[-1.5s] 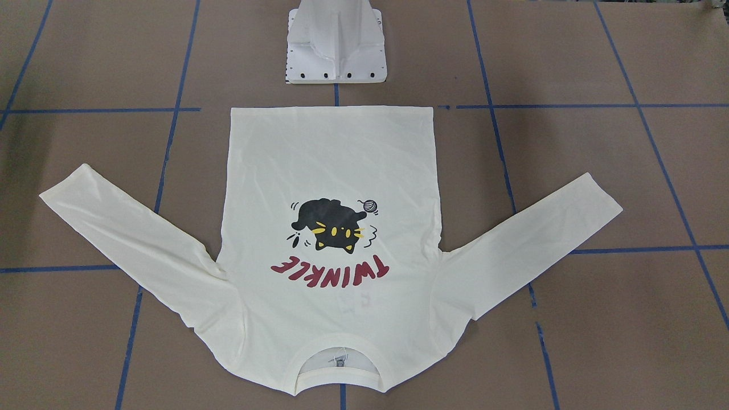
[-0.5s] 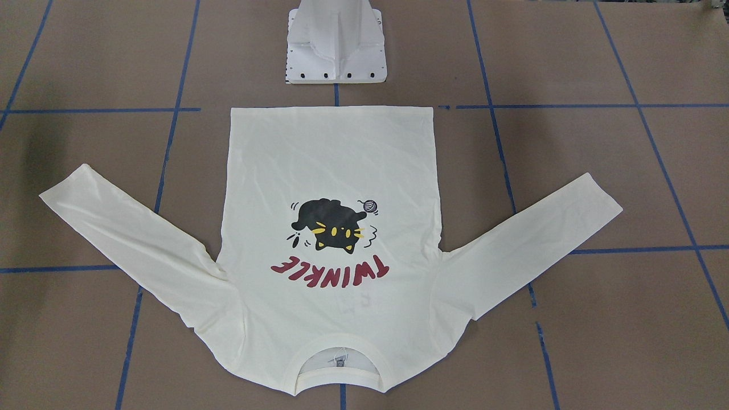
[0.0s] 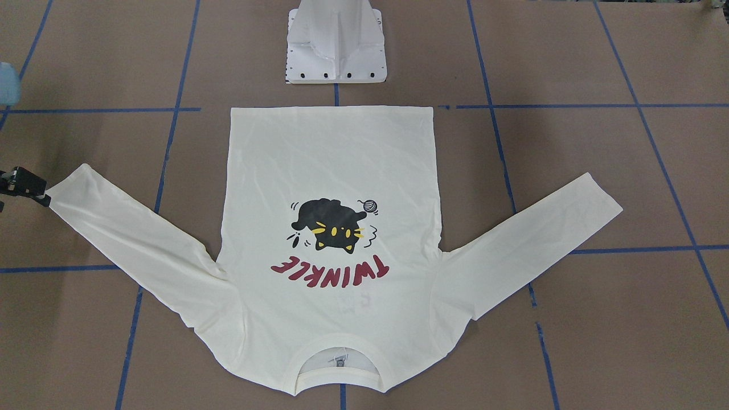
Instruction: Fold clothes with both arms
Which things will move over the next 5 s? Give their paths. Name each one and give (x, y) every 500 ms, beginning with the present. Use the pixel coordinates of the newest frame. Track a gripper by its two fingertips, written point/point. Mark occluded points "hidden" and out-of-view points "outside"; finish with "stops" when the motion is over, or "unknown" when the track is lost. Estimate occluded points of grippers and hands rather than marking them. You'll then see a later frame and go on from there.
cream long-sleeve cat shirt: (331, 251) (331, 251) (331, 251) (332, 251) (332, 251) (335, 251) (339, 252) (343, 251) (347, 251) stops
robot's right gripper: (44, 205)/(1, 211) (70, 195)/(29, 199) (75, 192)/(34, 196) (70, 192)/(42, 194) (62, 188)/(61, 188) (86, 196)/(85, 196) (153, 219)/(152, 219) (258, 257)/(257, 257) (388, 254)/(387, 254) (392, 253)/(391, 253) (415, 258)/(413, 259)

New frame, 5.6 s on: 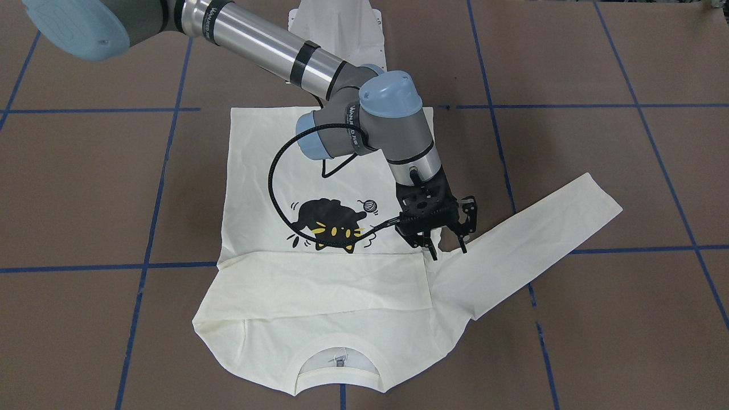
robot's left gripper: outside outside (721, 175)/(683, 179) (636, 177)/(606, 189) (622, 186)/(593, 198) (621, 189)/(593, 201) (614, 188)/(586, 200) (608, 191)/(587, 200) (600, 195)/(592, 198) (593, 195)/(591, 195) (568, 193)/(567, 193)
robot's right gripper: (464, 250)/(437, 257) (451, 229)/(404, 232) (338, 225)/(289, 216) (220, 215)/(170, 210) (203, 207)/(153, 203) (204, 206)/(154, 202) (205, 205)/(156, 201) (209, 203)/(159, 200) (209, 203)/(159, 200) (208, 203)/(159, 200) (202, 200)/(152, 197)

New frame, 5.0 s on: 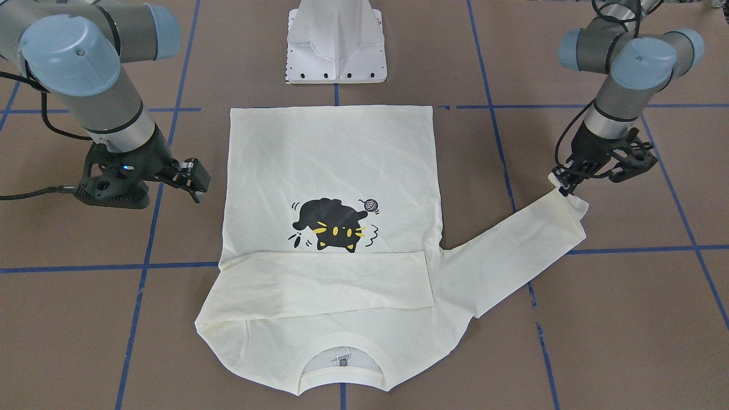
cream long-sleeve cat shirt: (350, 251) (345, 251) (339, 251) (333, 251) (327, 251) stops
robot's left gripper: (565, 194)/(564, 194) (494, 218)/(492, 218) (383, 238)/(381, 239) (250, 205)/(247, 205) (240, 206)/(238, 207) (210, 180)/(190, 180) (256, 196)/(212, 195) (347, 190)/(304, 185) (416, 162)/(374, 153) (423, 155)/(381, 144) (423, 154)/(380, 144)
robot's right gripper: (200, 200)/(151, 196) (159, 186)/(110, 180) (136, 174)/(87, 168) (128, 172)/(79, 165) (128, 174)/(80, 166) (129, 175)/(81, 168) (145, 173)/(98, 165) (219, 147)/(180, 138) (255, 116)/(220, 108) stops

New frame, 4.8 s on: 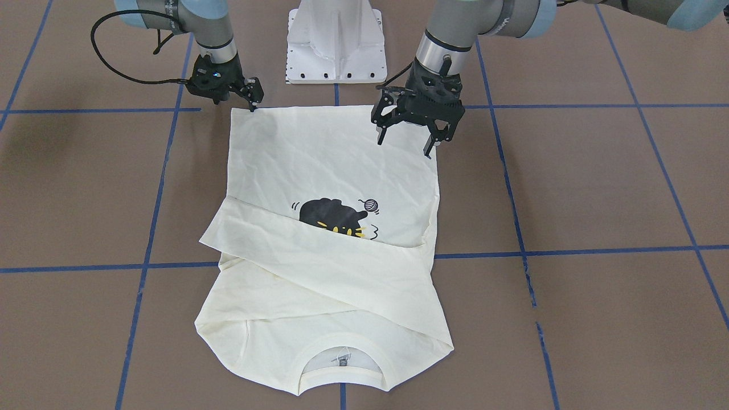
robot's left gripper: (423, 154)/(381, 144) (422, 154)/(380, 143) (421, 153)/(378, 142) (420, 153)/(378, 142) (420, 152)/(378, 141) (421, 152)/(378, 141) (420, 152)/(378, 141) (421, 152)/(378, 141) (420, 149)/(379, 140) (424, 126)/(389, 128) (439, 122)/(406, 127)
robot's right gripper: (251, 110)/(218, 103) (252, 115)/(219, 108) (253, 113)/(219, 106) (254, 118)/(221, 111) (252, 122)/(220, 115) (248, 122)/(228, 118) (245, 121)/(233, 118) (243, 119)/(237, 118) (249, 118)/(248, 117) (257, 114)/(256, 114) (257, 117)/(256, 116)

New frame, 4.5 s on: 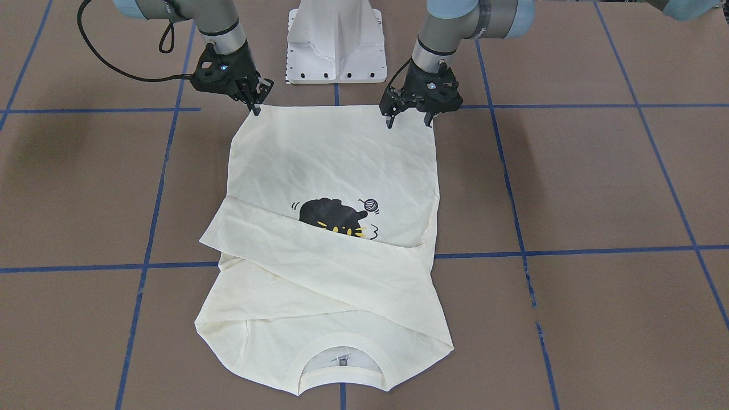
robot's left gripper: (423, 127)/(388, 128) (438, 122)/(406, 127) (439, 118)/(409, 123) (442, 115)/(415, 121) (440, 111)/(414, 115) (435, 108)/(414, 113) (431, 104)/(418, 107) (433, 102)/(418, 106) (439, 102)/(414, 107) stops

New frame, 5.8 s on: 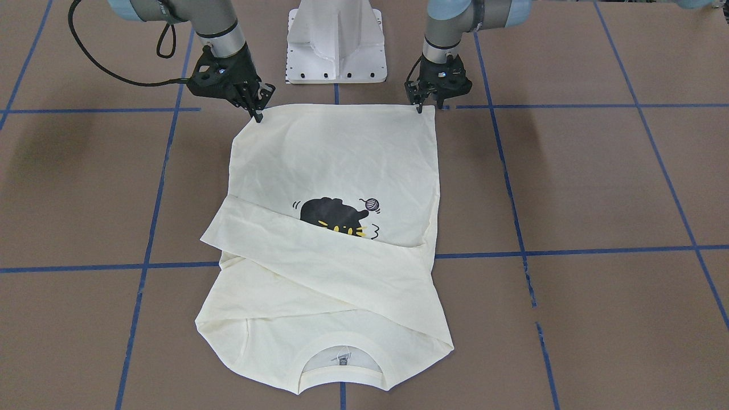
cream long-sleeve cat shirt: (327, 251) (328, 248) (330, 246) (331, 235) (331, 216) (328, 176) (329, 181) (329, 195) (330, 209) (333, 219) (336, 230)
robot's left gripper: (440, 107)/(417, 112) (429, 111)/(421, 112) (419, 110)/(418, 110) (411, 96)/(410, 96) (406, 64)/(405, 64) (402, 32)/(400, 32) (403, 31)/(402, 31) (414, 63)/(413, 63) (423, 113)/(422, 113) (442, 172)/(441, 172) (453, 217)/(452, 217)
robot's right gripper: (259, 121)/(258, 121) (258, 122)/(257, 122) (258, 122)/(257, 122) (251, 113)/(250, 112) (237, 83)/(236, 83) (230, 48)/(229, 48) (222, 54)/(221, 54) (215, 88)/(214, 88) (216, 144)/(214, 144) (211, 203)/(209, 203) (220, 269)/(219, 268)

